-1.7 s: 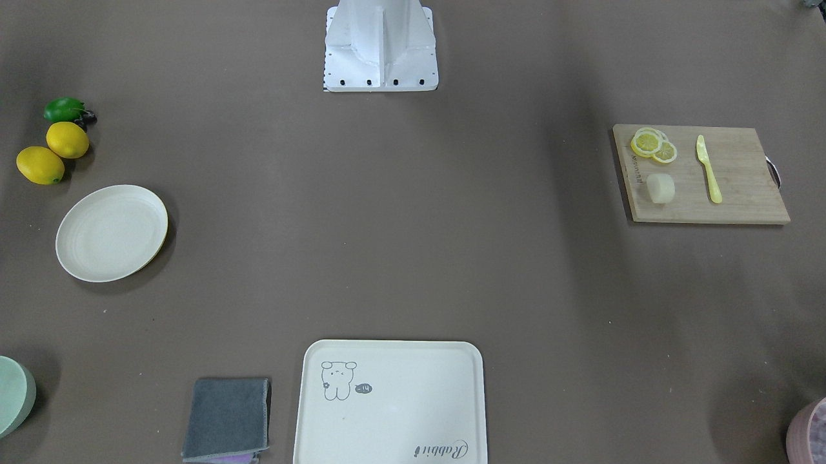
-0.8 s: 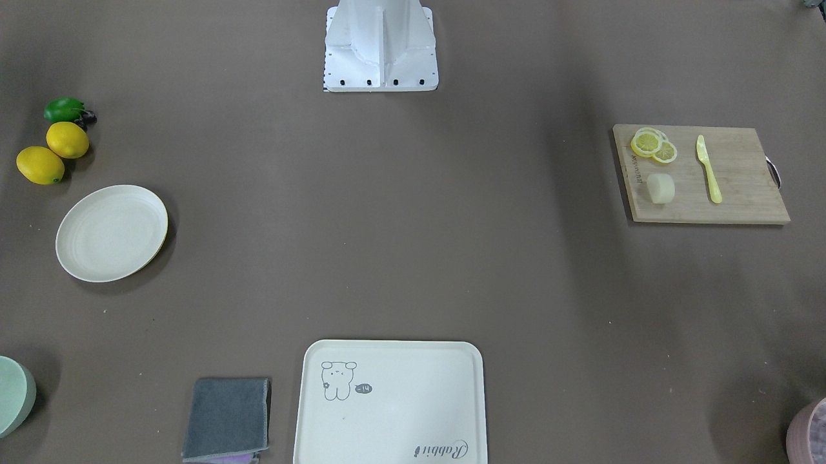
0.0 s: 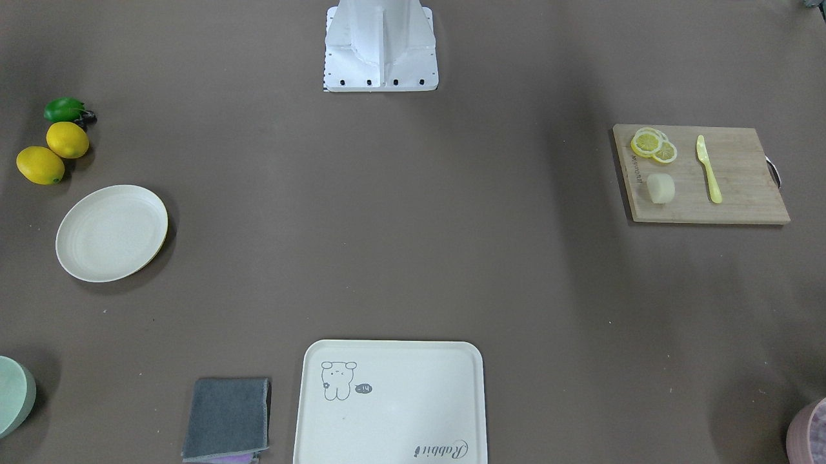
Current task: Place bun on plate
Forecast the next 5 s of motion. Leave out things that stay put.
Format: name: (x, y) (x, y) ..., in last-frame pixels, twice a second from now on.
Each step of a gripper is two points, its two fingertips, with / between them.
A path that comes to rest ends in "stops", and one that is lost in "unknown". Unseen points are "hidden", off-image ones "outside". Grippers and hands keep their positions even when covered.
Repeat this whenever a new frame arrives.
robot's left gripper: outside outside outside outside outside/(807, 154) (762, 176)/(718, 172) (702, 182)/(661, 179) (673, 183)/(636, 182) (662, 187)/(635, 186) (661, 187)/(645, 186) (657, 187)/(651, 187)

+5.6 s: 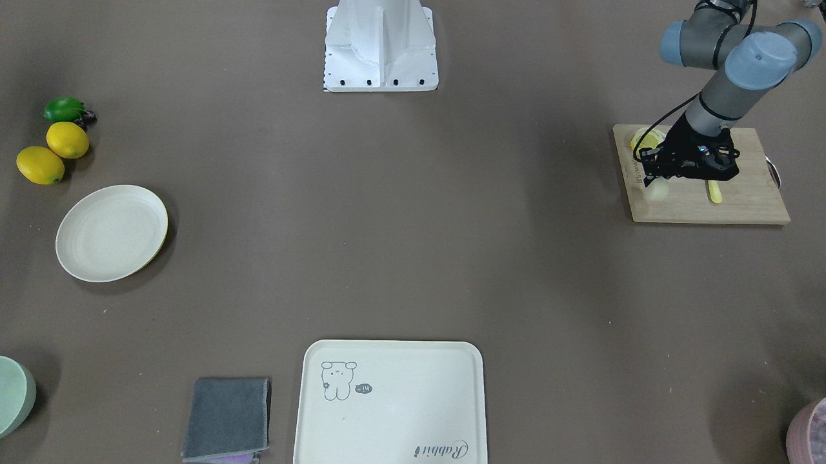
pale white bun: (657, 187) (629, 188) (597, 185) (553, 177) (510, 168) (468, 156) (436, 150) (419, 154) (407, 165) (396, 180) (393, 188)
round white plate: (111, 233) (111, 233) (112, 233) (114, 234) (117, 234) (177, 230) (257, 221) (344, 205) (377, 199) (386, 198) (388, 197)
robot's left gripper: (652, 185)/(647, 184) (634, 179)/(629, 178) (587, 183)/(582, 183) (542, 176)/(536, 176) (503, 165)/(496, 165) (466, 151)/(460, 152) (430, 146)/(423, 147) (415, 151)/(408, 152) (404, 161)/(397, 161) (396, 176)/(389, 177) (395, 187)/(387, 188)
robot's right gripper: outside (8, 192)/outside (56, 228)/(11, 236) (81, 241)/(43, 249) (79, 244)/(63, 248) (108, 239)/(106, 240) (223, 218)/(221, 218) (313, 200)/(311, 200) (343, 193)/(341, 193) (357, 189)/(333, 191) (327, 191)/(287, 194)

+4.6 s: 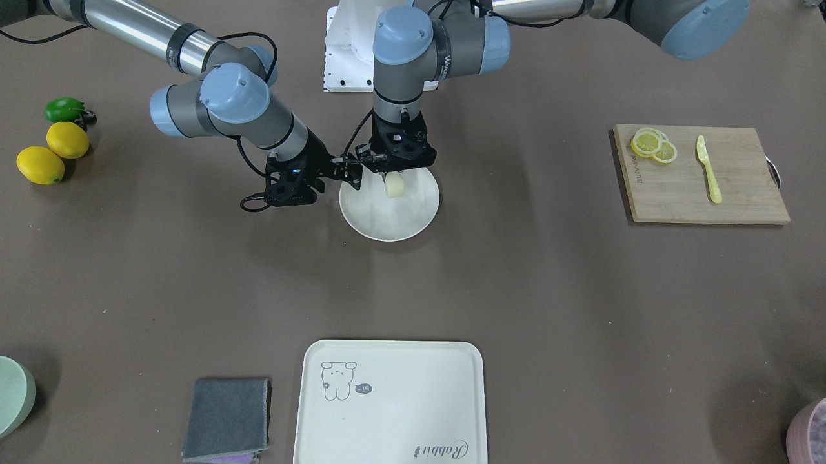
robot's left gripper: (395, 179)/(388, 180) (396, 188)/(386, 189) (403, 187)/(379, 191) (435, 177)/(391, 180) (536, 179)/(487, 178) (701, 189)/(645, 180) (809, 185)/(755, 174) outside/(796, 162) outside/(792, 157) stops
robot's right gripper: (358, 187)/(326, 190) (308, 194)/(268, 197) (243, 199)/(204, 204) (185, 195)/(147, 201) (99, 201)/(58, 212) outside outside outside outside outside outside

